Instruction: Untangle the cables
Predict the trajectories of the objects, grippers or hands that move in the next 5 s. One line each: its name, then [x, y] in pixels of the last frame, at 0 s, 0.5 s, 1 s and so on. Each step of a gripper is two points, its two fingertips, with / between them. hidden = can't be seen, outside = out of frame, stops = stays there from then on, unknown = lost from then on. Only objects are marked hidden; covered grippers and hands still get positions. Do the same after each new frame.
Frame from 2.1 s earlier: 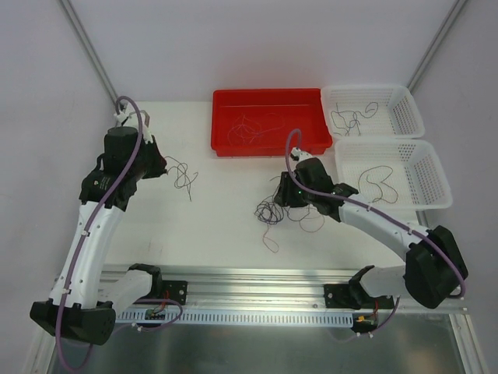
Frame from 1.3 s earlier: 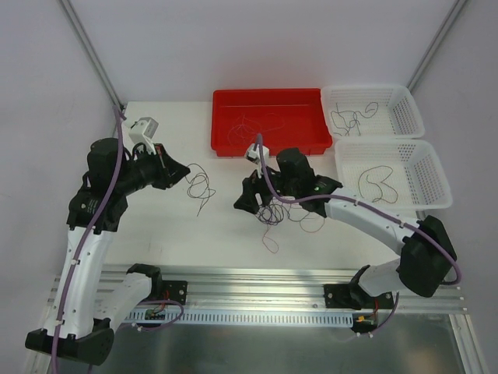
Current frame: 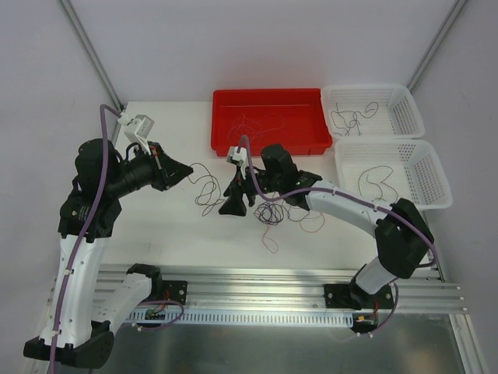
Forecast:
thin dark brown cable: [208, 191] [208, 192] [209, 190] [209, 185] [214, 176] [211, 186] [210, 194] [213, 202] [216, 208] [218, 202] [252, 189]
robot's left gripper: [192, 167]/[193, 167] [192, 166]/[193, 166] [192, 165]/[193, 165] [161, 156]/[162, 156] [134, 167]/[135, 166] [134, 172]/[135, 171] [176, 163]/[177, 162] [191, 169]/[191, 169] [195, 171]/[196, 171] [191, 168]/[195, 170] [185, 172]/[204, 185]
robot's right gripper: [219, 211]/[224, 195] [218, 211]/[222, 195] [218, 209]/[218, 206] [250, 217]/[250, 217] [305, 200]/[305, 200] [312, 199]/[312, 199] [257, 209]/[263, 203] [224, 198]/[238, 180] [203, 206]/[213, 188] [212, 195]/[212, 195] [261, 139]/[261, 139]

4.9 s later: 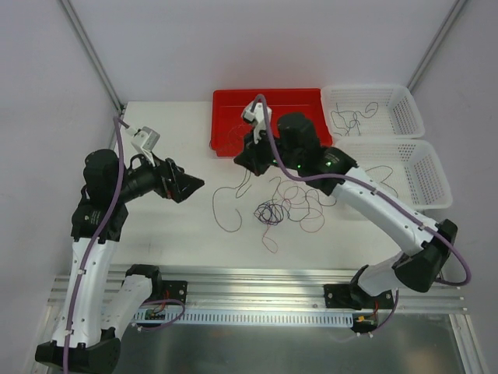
thin dark brown cable: [233, 195] [300, 175] [367, 155] [377, 166] [379, 174] [378, 176] stops
thin red cable: [293, 213] [293, 213] [293, 213] [293, 213] [290, 214] [280, 217] [267, 228] [268, 231] [260, 228] stops
thin dark purple cable: [272, 210] [272, 210] [272, 210] [272, 210] [268, 210] [254, 213] [255, 219] [250, 203] [252, 199] [256, 196] [257, 196]
thin dark brown cable: [294, 206] [294, 206] [294, 206] [294, 206] [291, 206] [278, 208] [263, 215] [253, 201] [254, 210] [257, 210] [258, 210]
robot's left gripper: [184, 168]/[204, 179] [186, 183]/[207, 188] [184, 186]/[206, 188] [187, 188]/[207, 189] [188, 189]/[209, 190] [190, 191]/[209, 190] [194, 193]/[213, 193] [197, 195]/[215, 195] [200, 197]/[219, 198] [223, 208]/[244, 210] [235, 205]/[255, 202]
robot's right gripper: [236, 159]/[236, 159] [366, 98]/[366, 98] [410, 116]/[410, 116] [374, 152]/[398, 163] [293, 199]/[312, 201] [260, 215]/[260, 215] [255, 219]/[255, 219] [256, 184]/[256, 184] [267, 216]/[281, 211] [279, 222]/[294, 218] [273, 244]/[286, 242]

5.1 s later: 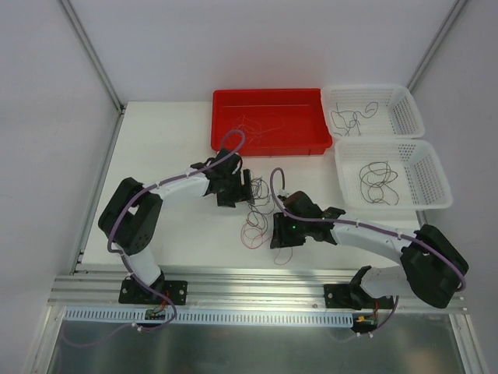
thin red cable: [261, 228] [269, 223] [306, 203] [277, 206] [245, 212] [241, 210] [241, 210] [243, 206] [241, 204] [247, 203] [269, 199]
thin dark purple cable: [258, 196] [254, 194] [227, 186] [177, 189] [183, 192] [187, 194] [191, 195] [195, 197] [206, 199] [207, 199] [216, 201]
thin dark brown cable: [258, 210] [257, 209] [241, 201] [205, 195] [209, 198] [212, 199] [214, 199] [216, 199] [220, 199] [220, 199] [227, 200]
robot's left gripper: [236, 205]/[254, 202] [235, 198]/[251, 194] [201, 189]/[207, 185] [153, 202]/[158, 196] [168, 193]/[189, 181] [189, 202]/[211, 202] [206, 206]/[207, 206] [234, 175]/[235, 175] [244, 171]/[245, 171] [244, 166]/[245, 166] [222, 168]/[244, 158]
robot's right gripper: [271, 246]/[279, 245] [294, 213]/[294, 213] [396, 180]/[396, 180] [376, 187]/[376, 187] [312, 215]/[331, 210] [296, 219]/[316, 212] [288, 221]/[306, 214] [257, 226]/[272, 217] [231, 206]/[244, 196] [221, 195]/[226, 192] [237, 183]/[237, 183]

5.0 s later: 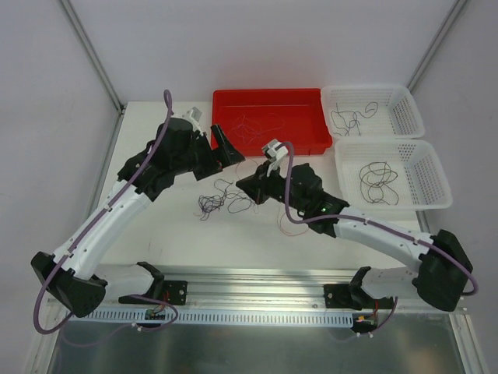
thin red cable: [271, 199] [279, 199] [290, 205] [289, 216] [290, 217] [290, 196] [290, 138] [285, 119] [279, 126] stops
thin dark purple cable: [217, 201] [225, 208] stops
robot's left gripper: [222, 168]/[244, 158] [209, 193]/[233, 193] [206, 202]/[231, 201] [199, 188]/[225, 188] [181, 182]/[208, 185] [166, 183]/[194, 185] [155, 181]/[183, 180] [157, 182]/[185, 181] [159, 184]/[186, 183] [160, 184]/[187, 183] [171, 190]/[196, 190]
robot's right gripper: [237, 183]/[237, 183] [251, 171]/[251, 171] [301, 181]/[301, 181] [305, 224]/[315, 224] [303, 220]/[320, 221] [307, 218]/[307, 218] [305, 136]/[305, 136] [299, 94]/[299, 94] [284, 102]/[297, 100] [291, 126]/[309, 125] [252, 178]/[267, 175]

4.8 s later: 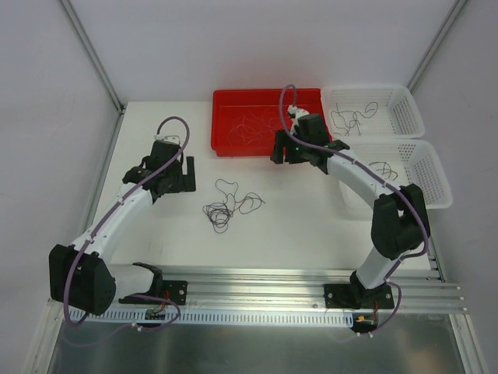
thin dark purple cable: [226, 209] [226, 209] [228, 207] [231, 203] [240, 196] [241, 187] [242, 188] [235, 197] [231, 201] [233, 198] [233, 197]
thin dark brown cable: [236, 205] [236, 205] [235, 204] [235, 203] [230, 201] [207, 202] [195, 201] [214, 205] [223, 206] stops
robot's left gripper: [165, 186]/[191, 185] [186, 205]/[208, 203] [203, 214]/[218, 212] [208, 225]/[209, 225] [192, 218]/[193, 218] [164, 200]/[165, 199] [159, 200]/[159, 199] [180, 204]/[181, 203] [186, 203]/[187, 203] stops
robot's right gripper: [272, 157]/[288, 156] [231, 190]/[246, 188] [236, 192]/[236, 192] [255, 159]/[255, 159] [318, 145]/[318, 145] [351, 145]/[351, 145] [346, 152]/[346, 152] [294, 170]/[305, 169] [239, 180]/[251, 177] [212, 194]/[225, 194] [217, 199]/[225, 200]

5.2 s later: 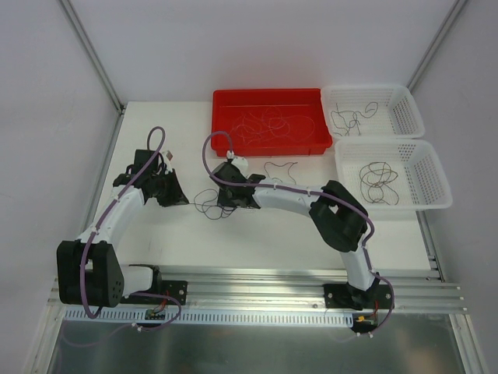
thin dark purple cable: [233, 196] [233, 196] [232, 201] [232, 207] [233, 209] [234, 209] [234, 209] [235, 209] [235, 209] [243, 207] [287, 186]
thin dark brown cable: [224, 205] [230, 198] [281, 179] [353, 174] [366, 168] [369, 179] [370, 186] [375, 183] stops
robot's left gripper: [187, 201]/[188, 201] [182, 202]/[183, 201] [167, 207]/[168, 207] [161, 212]/[162, 211] [167, 210]/[169, 209] [169, 209]/[171, 208] [172, 208]/[173, 207] [173, 207]/[175, 206] [173, 207]/[175, 206] [171, 207]/[172, 207] [167, 208]/[168, 207]
robot's right gripper: [222, 201]/[222, 201] [240, 191]/[240, 191] [319, 149]/[319, 149] [383, 154]/[383, 154] [370, 148]/[370, 148] [383, 152]/[383, 152] [335, 160]/[356, 165] [239, 199]/[253, 192] [215, 210]/[225, 202] [239, 194]/[239, 194] [327, 147]/[327, 147]

